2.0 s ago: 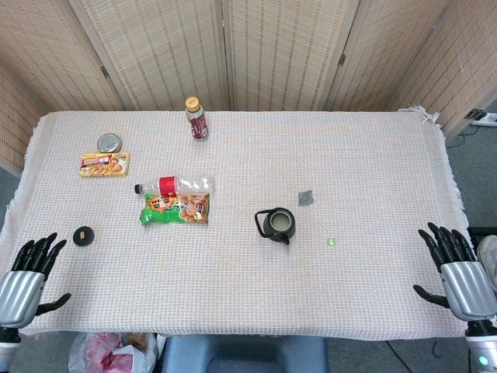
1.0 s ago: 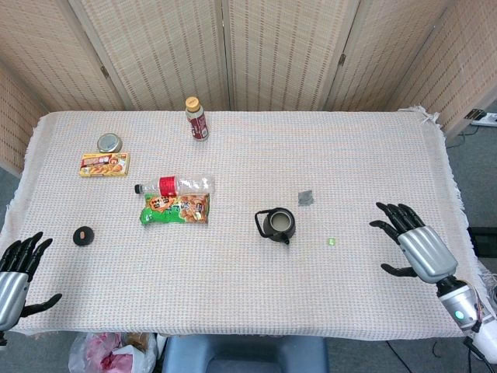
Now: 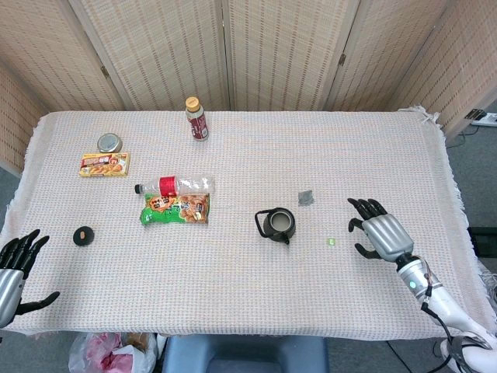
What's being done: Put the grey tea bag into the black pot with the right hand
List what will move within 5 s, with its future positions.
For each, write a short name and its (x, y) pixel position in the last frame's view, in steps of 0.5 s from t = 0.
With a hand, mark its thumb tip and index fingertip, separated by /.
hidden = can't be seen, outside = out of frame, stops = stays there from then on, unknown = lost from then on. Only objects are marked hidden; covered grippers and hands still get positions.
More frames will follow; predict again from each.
grey tea bag: (306, 198) (306, 198) (306, 198) (306, 198) (306, 198) (306, 198) (306, 198) (312, 215) (318, 237) (291, 200) (285, 234)
right robot hand: (356, 245)/(350, 231) (340, 246)/(335, 232) (336, 247)/(330, 234) (334, 247)/(329, 237) (332, 246)/(329, 238) (331, 245)/(329, 239) (331, 241)/(331, 236) (328, 228)/(329, 224) (319, 210)/(321, 206) (302, 200)/(304, 195) (292, 196)/(293, 193)

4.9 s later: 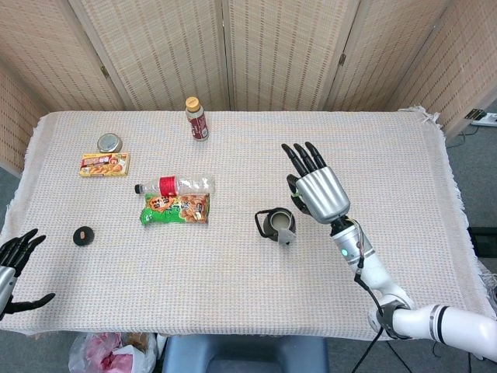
grey tea bag: (286, 237) (284, 222) (277, 219) stops
right robot hand: (293, 197)/(294, 193) (286, 196)/(288, 192) (280, 197)/(281, 193) (289, 207)/(289, 202) (319, 227)/(308, 198) (347, 235)/(330, 200) (334, 236)/(314, 207) (305, 234)/(288, 214) (294, 234)/(280, 219) (291, 235)/(277, 221) (289, 236)/(276, 223)

